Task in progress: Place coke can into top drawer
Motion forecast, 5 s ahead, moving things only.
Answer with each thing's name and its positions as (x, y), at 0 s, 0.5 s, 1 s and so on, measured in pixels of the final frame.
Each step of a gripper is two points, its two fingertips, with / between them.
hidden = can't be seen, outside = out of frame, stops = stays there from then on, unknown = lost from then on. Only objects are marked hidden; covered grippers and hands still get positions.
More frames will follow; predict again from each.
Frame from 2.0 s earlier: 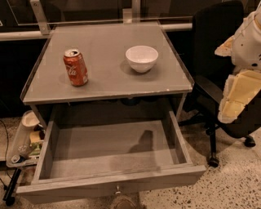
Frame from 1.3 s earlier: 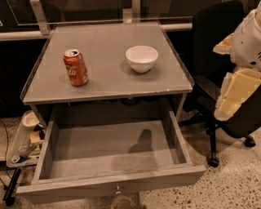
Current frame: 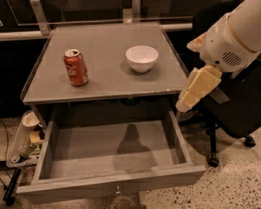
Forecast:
robot gripper with yellow fingers: (181, 109)/(188, 46) (144, 94)/(155, 42) (107, 80)/(121, 39) (104, 78)/(119, 38) (93, 75)/(110, 39) (78, 70)/(98, 40) (77, 71)/(96, 42) (68, 69)/(88, 41) (62, 69)/(82, 42) (62, 76)/(81, 48) (61, 73)/(76, 52)

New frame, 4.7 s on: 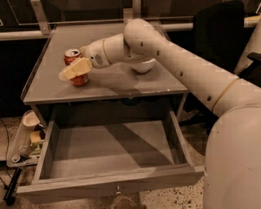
red coke can: (76, 67) (75, 68) (75, 69) (78, 69) (84, 71) (89, 81) (94, 90) (98, 102) (100, 119) (104, 131) (109, 130)
robot gripper with yellow fingers: (61, 77)/(79, 49) (61, 72)/(74, 54) (62, 69)/(73, 56) (65, 68)/(75, 57) (71, 71)/(81, 58) (75, 80)/(85, 67) (79, 89)/(90, 76) (83, 101)/(94, 88) (86, 119)/(97, 106) (90, 130)/(101, 118) (96, 129)/(108, 118)

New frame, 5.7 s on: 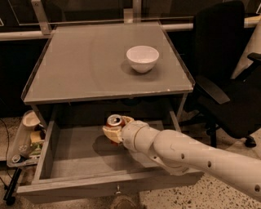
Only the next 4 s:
red coke can: (116, 130) (120, 128) (123, 128) (125, 129) (126, 129) (128, 134) stops
robot gripper with yellow fingers: (104, 129)/(117, 118) (108, 126)/(122, 116) (112, 125)/(126, 116) (114, 126)/(128, 117) (114, 127)/(129, 118) (116, 131)/(131, 122) (117, 132)/(132, 124) (117, 133)/(133, 124) (115, 133)/(134, 123)

